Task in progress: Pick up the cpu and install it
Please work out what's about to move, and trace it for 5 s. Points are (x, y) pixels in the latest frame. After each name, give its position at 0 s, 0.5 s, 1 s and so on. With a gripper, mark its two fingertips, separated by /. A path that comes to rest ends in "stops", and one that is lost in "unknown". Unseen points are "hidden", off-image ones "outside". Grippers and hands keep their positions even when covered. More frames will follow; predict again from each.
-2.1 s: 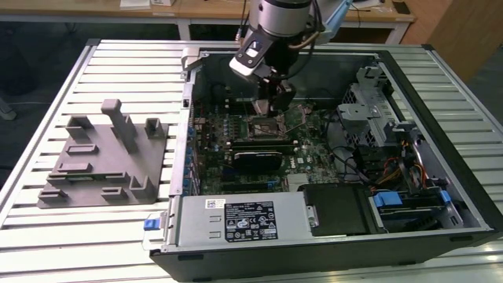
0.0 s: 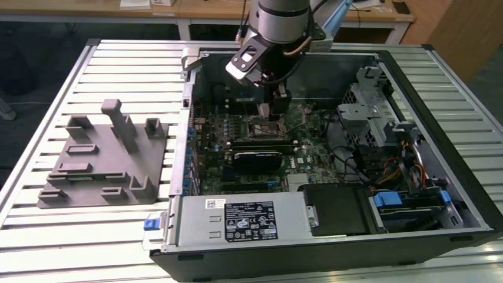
silver square CPU: (269, 110) (269, 112) (269, 114) (269, 116) (268, 117) (268, 118) stops
gripper: (273, 124)/(269, 110) (272, 126)/(269, 111) (272, 127)/(268, 113) (272, 130)/(268, 115) (271, 131)/(268, 116) (271, 132)/(267, 118) stops

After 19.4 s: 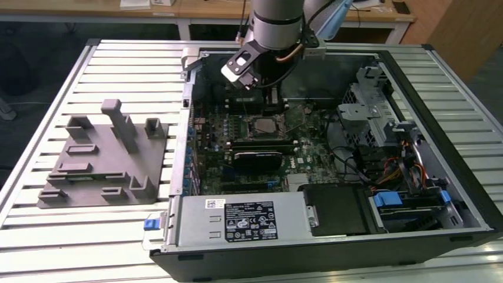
gripper: (267, 120)/(267, 120) (268, 116)/(268, 116) (268, 113)/(268, 113) (269, 112)/(269, 112) (269, 112)/(269, 112) (269, 112)/(269, 112) (270, 112)/(270, 112) (272, 112)/(272, 112) (274, 112)/(274, 111) (277, 112)/(277, 111) (280, 112)/(280, 111)

